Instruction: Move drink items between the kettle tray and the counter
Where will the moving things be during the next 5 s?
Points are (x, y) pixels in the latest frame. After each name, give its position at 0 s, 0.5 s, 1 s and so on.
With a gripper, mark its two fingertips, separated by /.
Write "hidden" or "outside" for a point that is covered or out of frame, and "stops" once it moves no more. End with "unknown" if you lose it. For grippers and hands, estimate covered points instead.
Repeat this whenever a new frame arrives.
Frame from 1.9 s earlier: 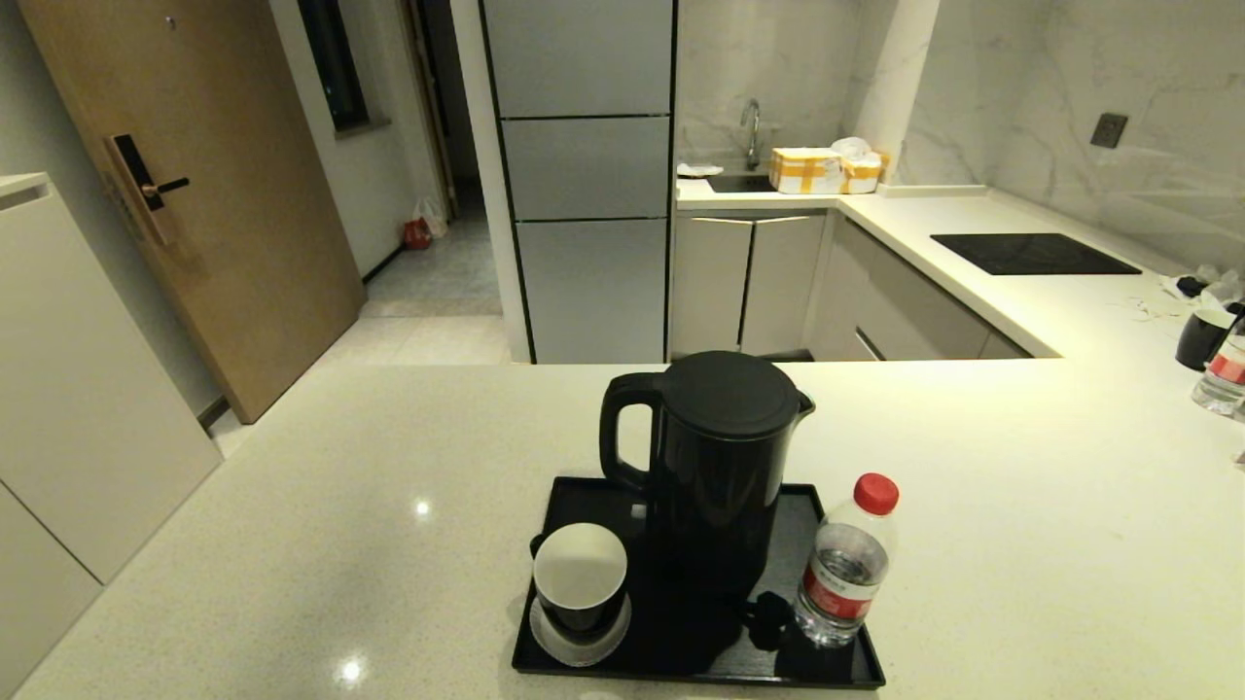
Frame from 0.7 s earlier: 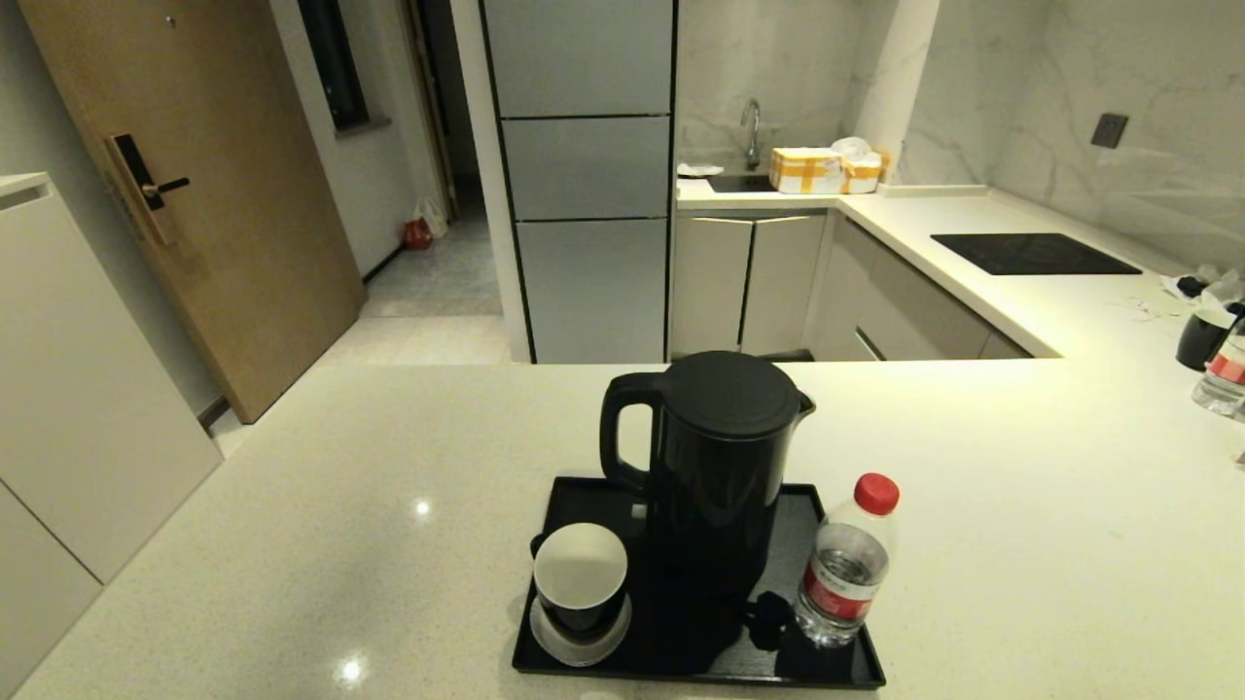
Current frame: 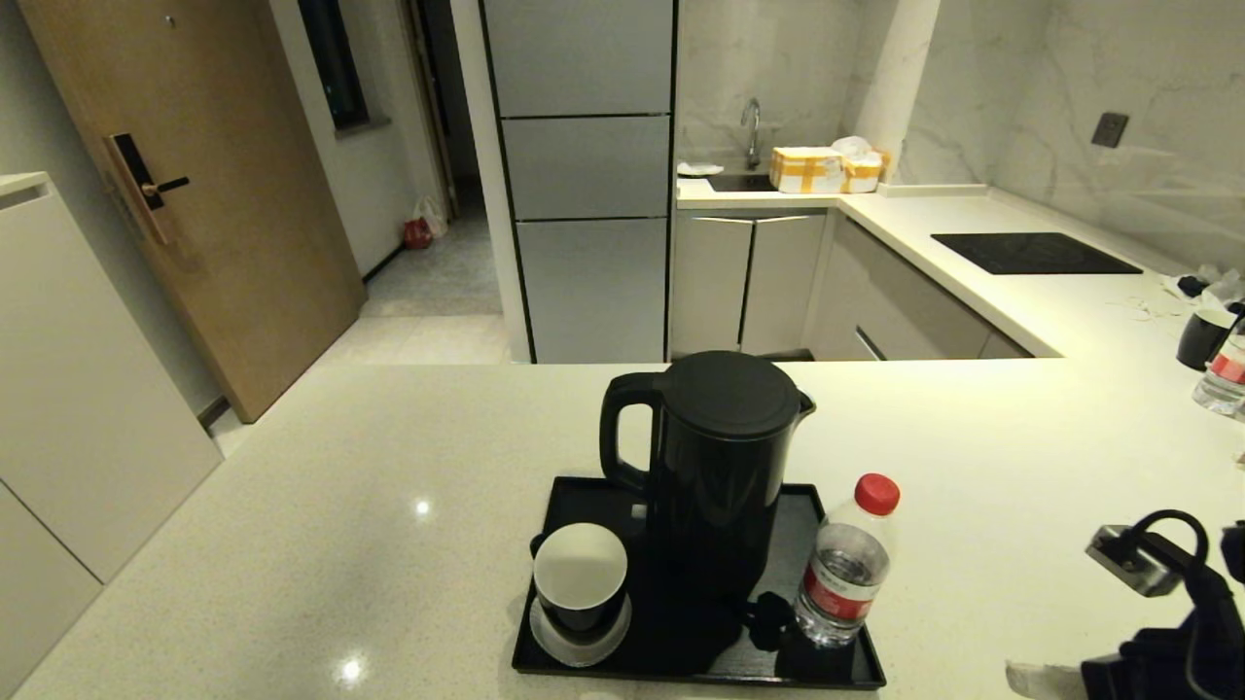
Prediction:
clear water bottle with red cap: (846, 564) (846, 564) (846, 564) (842, 553) (836, 543) (833, 541) (839, 536) (881, 484) (1004, 429) (1041, 442) (1033, 470)
robot's right gripper: (1007, 689)/(1012, 687) (906, 643)/(951, 622) (862, 628)/(919, 593) (819, 575)/(886, 546) (793, 575)/(862, 544) (780, 563)/(849, 533) (802, 553)/(839, 539) (825, 511)/(861, 502) (963, 441)/(1011, 447) (998, 443)/(1046, 454) (985, 490)/(1031, 503)

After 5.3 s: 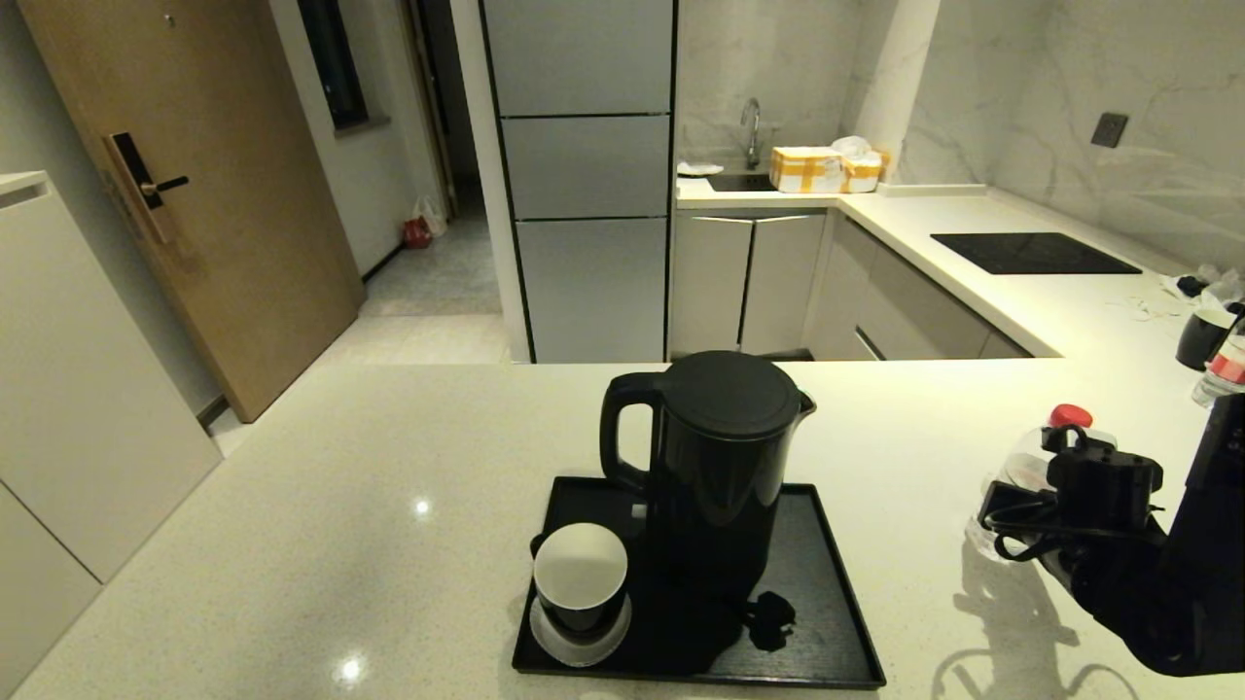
robot's right gripper: (980, 502)/(1031, 515) (969, 496)/(1049, 517) (980, 499)/(1076, 522) (1029, 483)/(1144, 506) (1085, 541)/(1196, 546) outside outside outside outside outside outside

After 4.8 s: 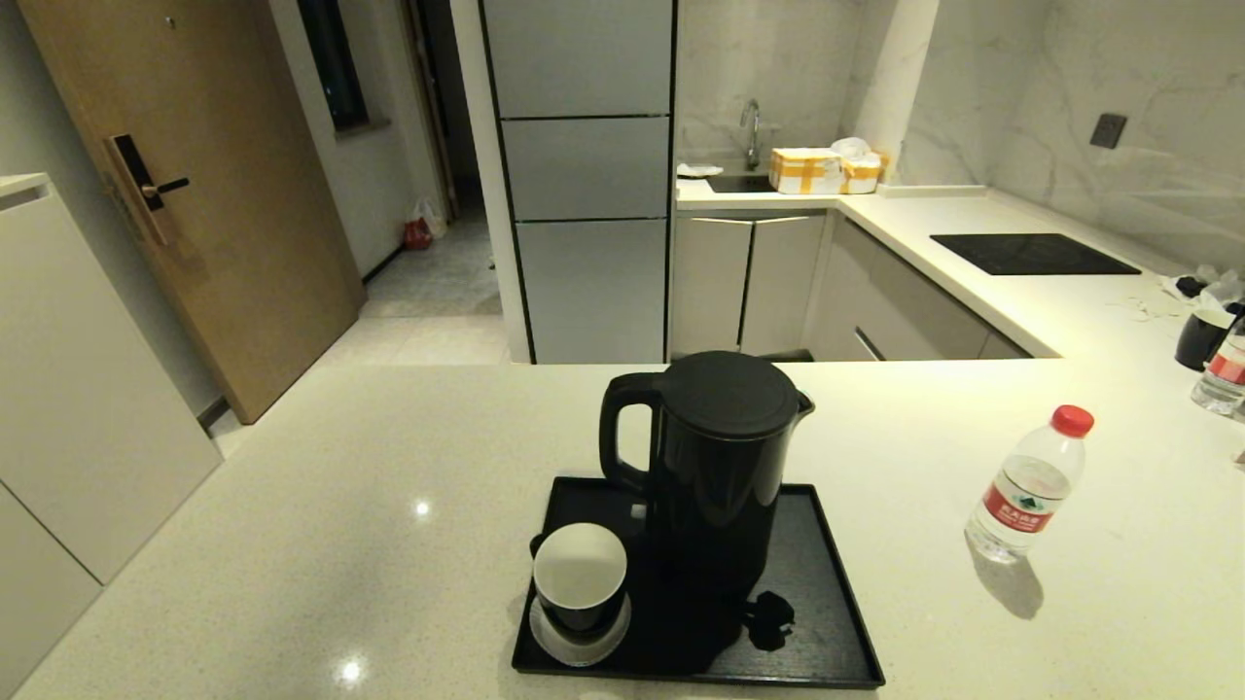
robot's left gripper: outside outside outside outside outside (433, 693)/(435, 697) (495, 677)/(497, 681) (500, 657)/outside (523, 573)/(562, 644) (533, 542)/(581, 617) (545, 567)/(594, 652)

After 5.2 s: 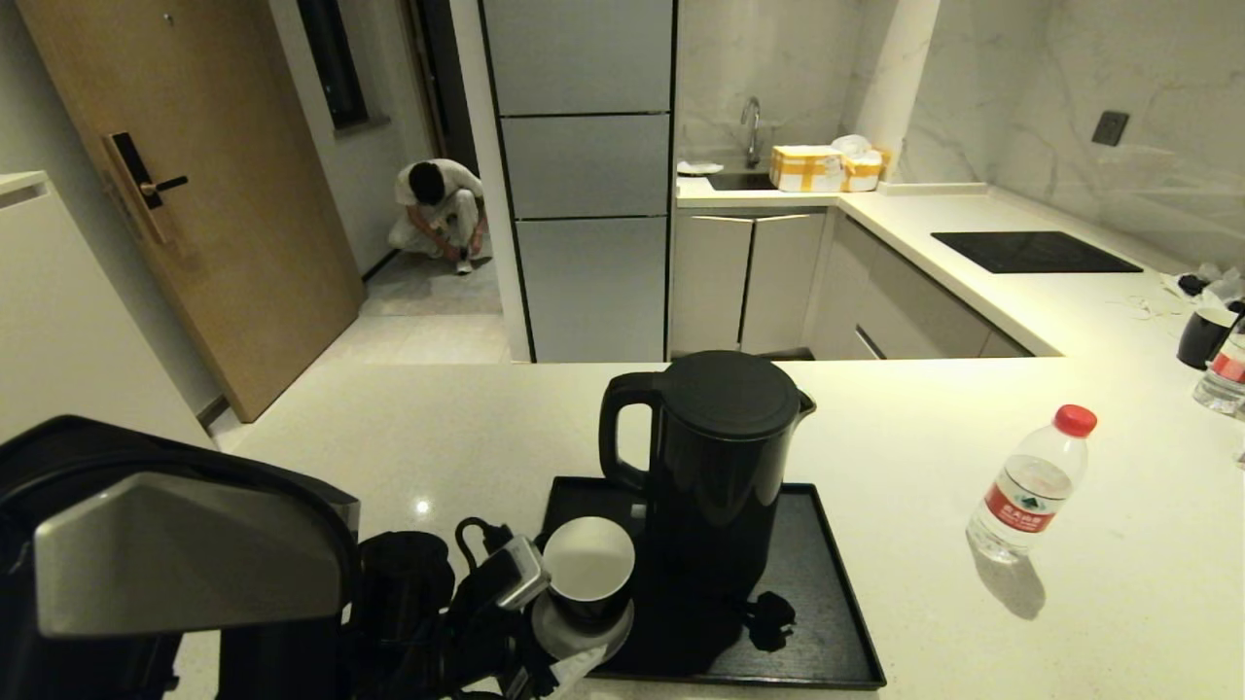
robot's left gripper: (549, 570)/(598, 657) (548, 558)/(600, 639) (546, 551)/(601, 625) (554, 551)/(609, 627) (557, 545)/(614, 617) (561, 541)/(618, 614) (563, 538)/(621, 610) (562, 537)/(620, 608) (561, 538)/(620, 609) (556, 530)/(617, 600) (553, 527)/(615, 594)

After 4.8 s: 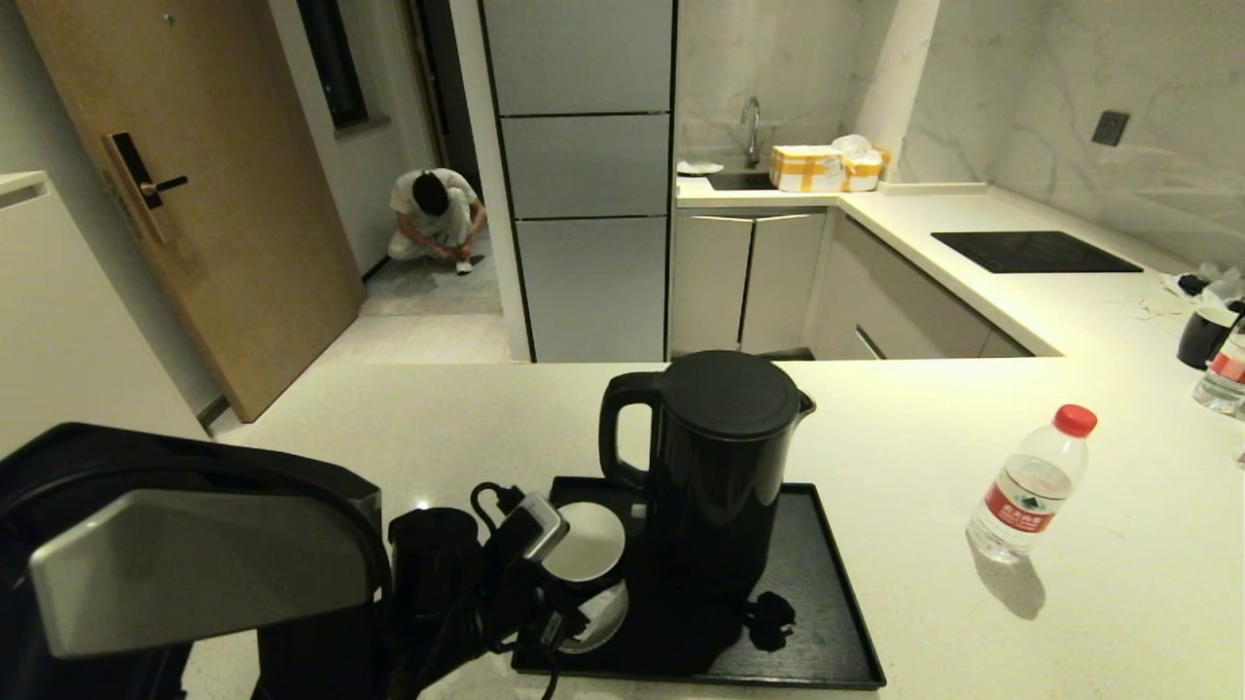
black cup with white interior: (580, 556) (582, 556) (582, 553) (570, 542) (545, 531) (525, 520) (502, 515) (480, 510) (479, 521) stops
robot's left gripper: (552, 525)/(615, 592) (557, 532)/(612, 593) (558, 534)/(612, 593) (545, 522)/(602, 577) (519, 514)/(578, 564) (496, 501)/(557, 544) (459, 490)/(521, 523) (448, 494)/(510, 523) (451, 512)/(511, 541) (450, 525)/(511, 556) (447, 528)/(513, 562)

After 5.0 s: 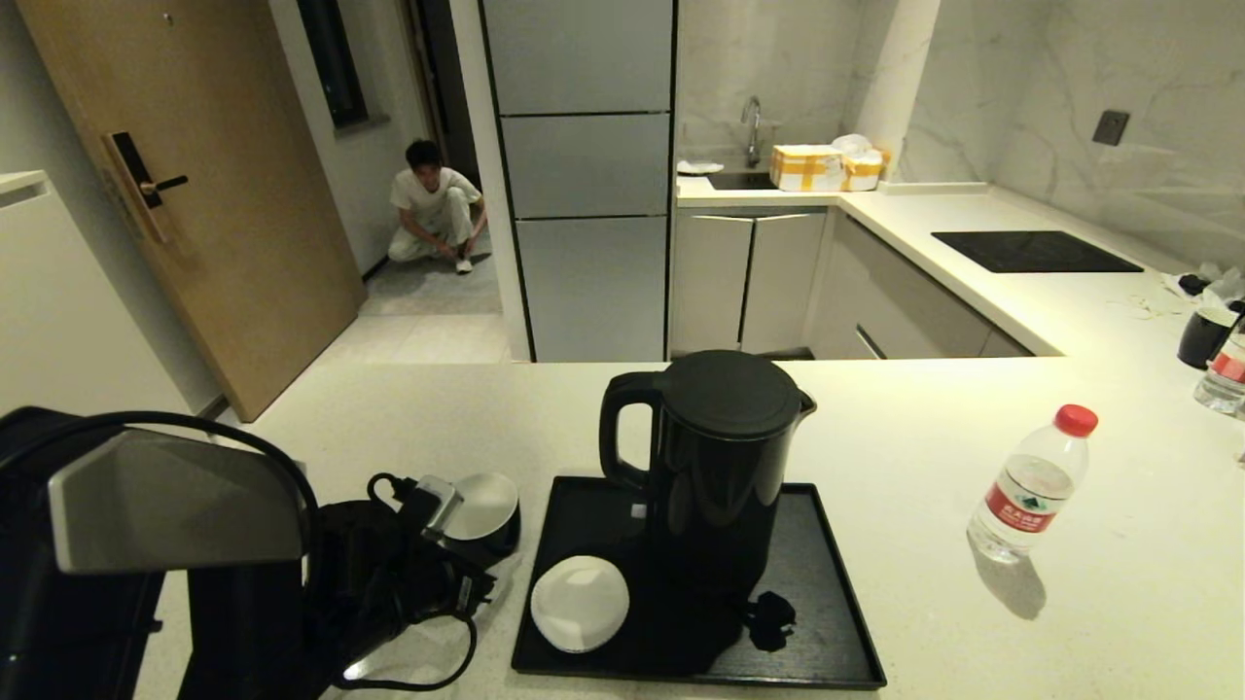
robot's left gripper: (447, 528)/(513, 562) (436, 548)/(506, 584) (411, 572)/(485, 613) (343, 523)/(435, 558) (195, 418)/(299, 431) outside outside outside outside outside outside

